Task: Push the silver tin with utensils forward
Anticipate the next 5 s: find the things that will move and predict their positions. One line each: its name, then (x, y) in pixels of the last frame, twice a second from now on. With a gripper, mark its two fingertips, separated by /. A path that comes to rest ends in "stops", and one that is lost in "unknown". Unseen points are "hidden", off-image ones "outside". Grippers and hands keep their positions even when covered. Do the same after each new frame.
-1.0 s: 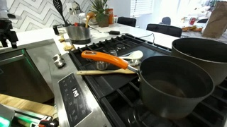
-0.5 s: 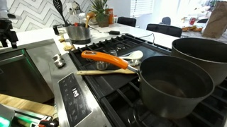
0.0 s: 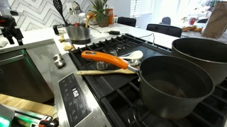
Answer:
silver tin with utensils: (79, 34) (79, 34) (79, 34) (79, 34) (79, 34) (79, 34) (79, 34) (79, 34) (80, 34) (81, 33) (84, 33)
gripper: (22, 45)/(14, 45) (41, 37)/(34, 36) (54, 35)/(48, 33) (62, 40)/(56, 38) (62, 39)/(56, 38) (69, 39)/(63, 38) (75, 42)/(68, 41) (78, 43)/(71, 42) (79, 43)/(72, 42) (80, 43)/(73, 41) (82, 42)/(76, 39)

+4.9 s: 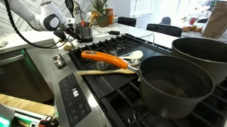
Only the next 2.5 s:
gripper: (81, 42)/(76, 39) (84, 42)/(79, 38) (83, 41)/(78, 38) (77, 39)/(73, 37) (61, 35)/(55, 34) (37, 32)/(29, 30)

